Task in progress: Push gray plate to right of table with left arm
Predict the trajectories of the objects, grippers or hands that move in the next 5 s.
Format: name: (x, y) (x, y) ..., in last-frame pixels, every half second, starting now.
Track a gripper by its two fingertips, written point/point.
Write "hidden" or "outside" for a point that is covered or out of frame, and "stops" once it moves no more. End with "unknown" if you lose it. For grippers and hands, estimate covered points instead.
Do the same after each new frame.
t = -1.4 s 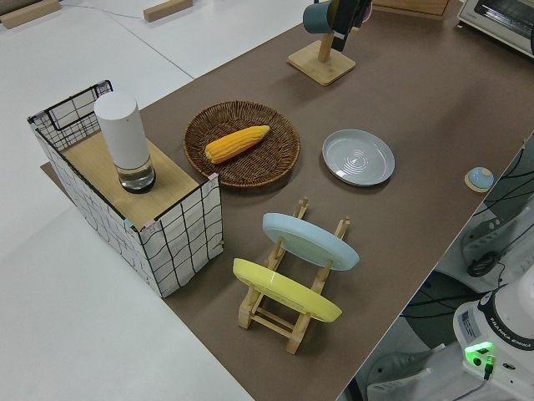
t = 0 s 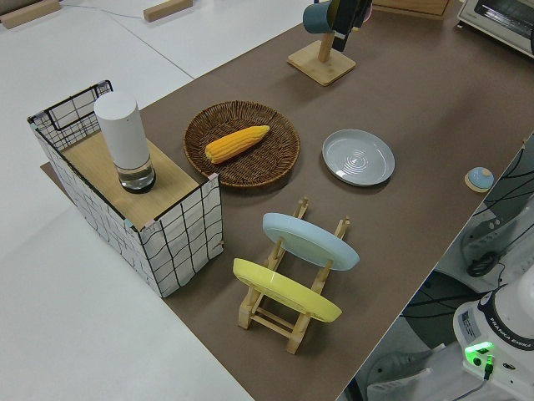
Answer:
gray plate: (359, 158) (359, 158) (359, 158) (359, 158) (359, 158) (359, 158) (359, 158) (358, 160) (357, 161) (365, 155) (382, 143)
black robot gripper: (338, 49)/(357, 26) (335, 71)/(353, 48) (333, 93)/(350, 69) (330, 116)/(346, 92) (327, 155)/(344, 131) (327, 179)/(345, 155) (331, 186)/(348, 163) (339, 186)/(347, 175) (343, 185)/(346, 181) (352, 179)/(355, 175) (370, 166)/(373, 162)

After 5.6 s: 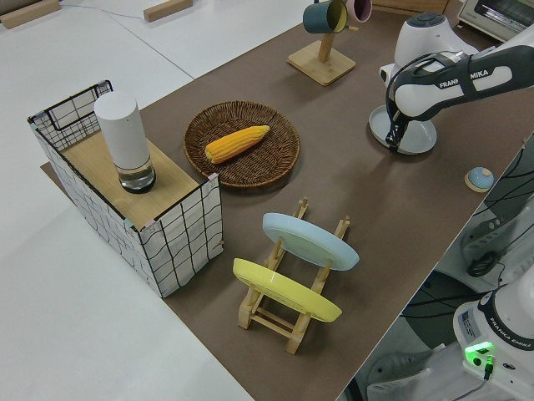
gray plate: (403, 129) (415, 120) (426, 112) (434, 107) (440, 102) (442, 98) (443, 94) stops
black robot gripper: (392, 150)/(395, 147) (405, 141)/(408, 138) (417, 133)/(419, 130) (426, 128)/(429, 124) (433, 123)/(437, 118) (436, 120)/(443, 109) (439, 117)/(449, 101) (432, 119)/(444, 101) (421, 124)/(434, 104) (400, 123)/(413, 101) (377, 117)/(390, 94)

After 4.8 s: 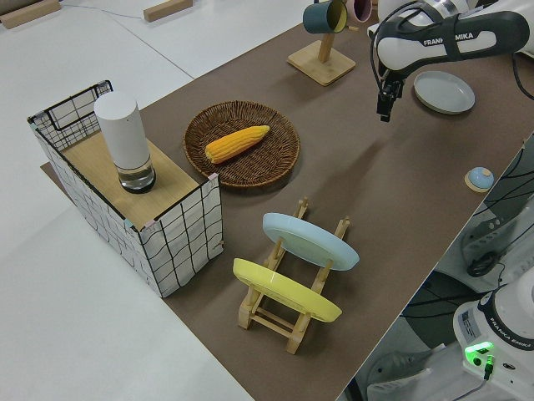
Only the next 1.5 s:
black robot gripper: (385, 120)/(398, 98) (365, 113)/(379, 89) (354, 95)/(369, 71) (345, 76)/(360, 50)

